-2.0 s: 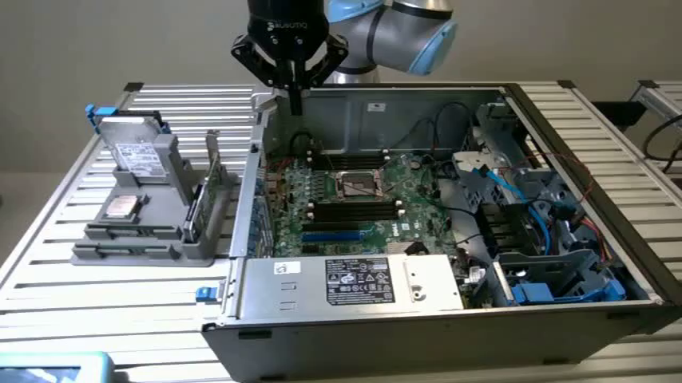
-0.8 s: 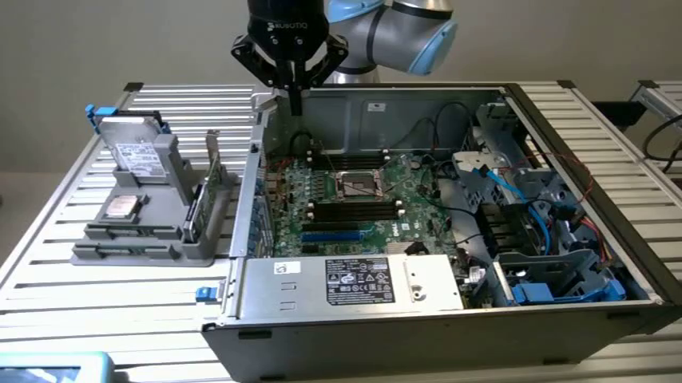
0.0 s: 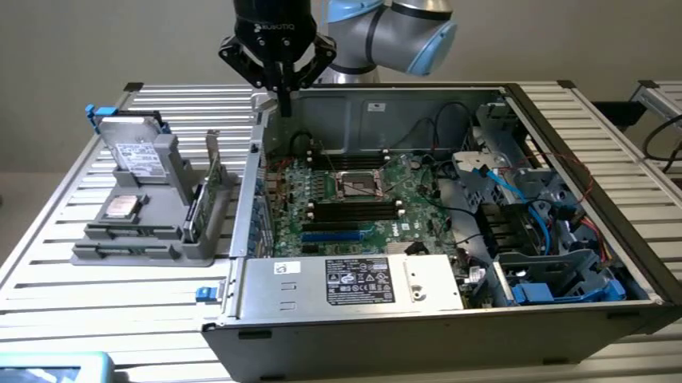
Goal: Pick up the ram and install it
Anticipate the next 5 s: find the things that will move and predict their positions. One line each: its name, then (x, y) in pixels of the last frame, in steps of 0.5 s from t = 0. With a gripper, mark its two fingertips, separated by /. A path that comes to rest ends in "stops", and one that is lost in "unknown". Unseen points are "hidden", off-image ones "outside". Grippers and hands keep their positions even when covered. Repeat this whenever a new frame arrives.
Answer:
gripper: (287, 113)/(287, 113) (272, 113)/(271, 113) (255, 115)/(254, 115) (239, 117)/(239, 117) (228, 123)/(228, 123) (213, 128)/(213, 128) (196, 133)/(195, 133) (179, 139)/(179, 139) (167, 144)/(166, 144) (159, 150)/(159, 150) (154, 154)/(153, 154)

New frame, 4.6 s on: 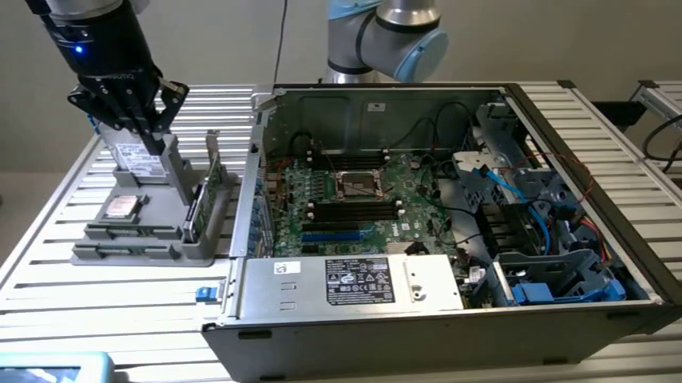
gripper: (158, 151)/(158, 151) (153, 155)/(152, 155) (144, 159)/(144, 159) (133, 163)/(132, 163) (119, 166)/(119, 166) (107, 169)/(107, 169) stops

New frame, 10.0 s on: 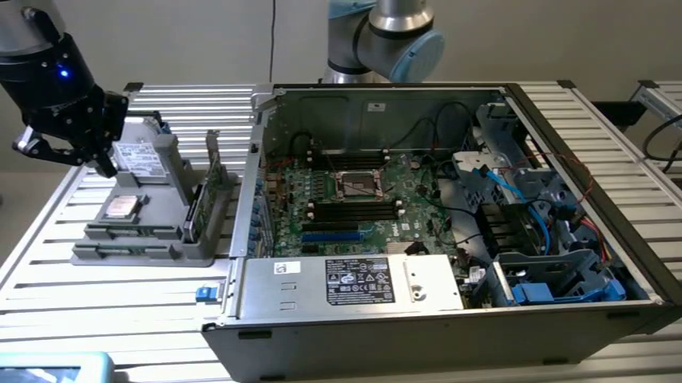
gripper: (108, 174)/(107, 174) (107, 174)/(107, 175) (107, 174)/(107, 175) (107, 175)/(107, 176) (106, 177)/(106, 177) (106, 178)/(106, 179) (107, 180)/(107, 180) (109, 180)/(109, 181) (109, 180)/(108, 181) (111, 176)/(104, 188) (110, 176)/(100, 193)

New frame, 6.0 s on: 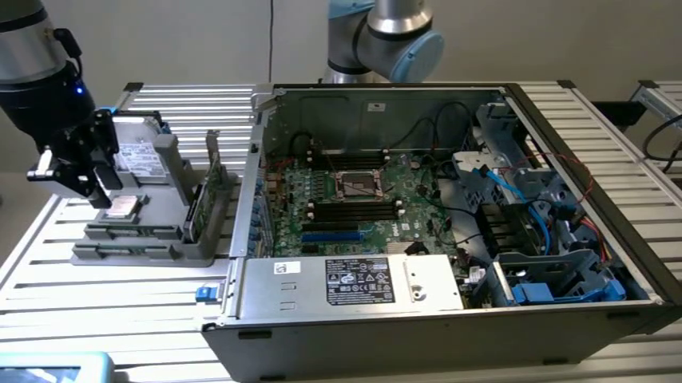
gripper: (114, 189)/(103, 207) (116, 195)/(106, 212) (118, 202)/(107, 220) (120, 207)/(110, 225) (123, 212)/(112, 230) (125, 216)/(115, 234) (127, 223)/(117, 241) (129, 227)/(120, 245) (132, 232)/(122, 250) stops

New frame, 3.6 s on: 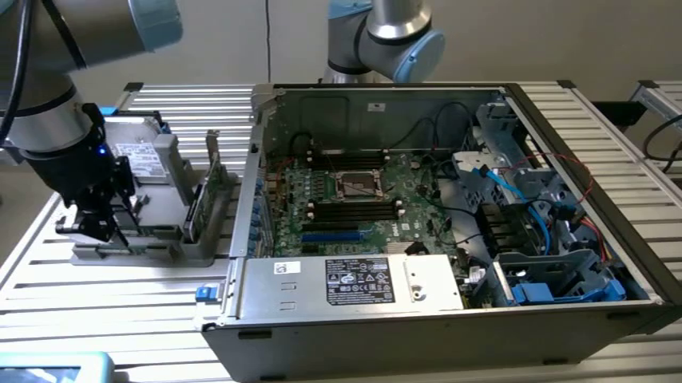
green RAM stick: (125, 252) (125, 252) (125, 252) (125, 252) (125, 252) (125, 252) (125, 252) (124, 251) (121, 248) (115, 241) (109, 233)
gripper: (130, 228)/(121, 246) (132, 233)/(123, 251) (134, 235)/(125, 254) (135, 236)/(126, 255) (136, 238)/(127, 256) (137, 239)/(128, 257) (137, 241)/(129, 258) (136, 247)/(133, 253) (132, 247)/(131, 248) (129, 242)/(128, 243) (122, 233)/(122, 234)

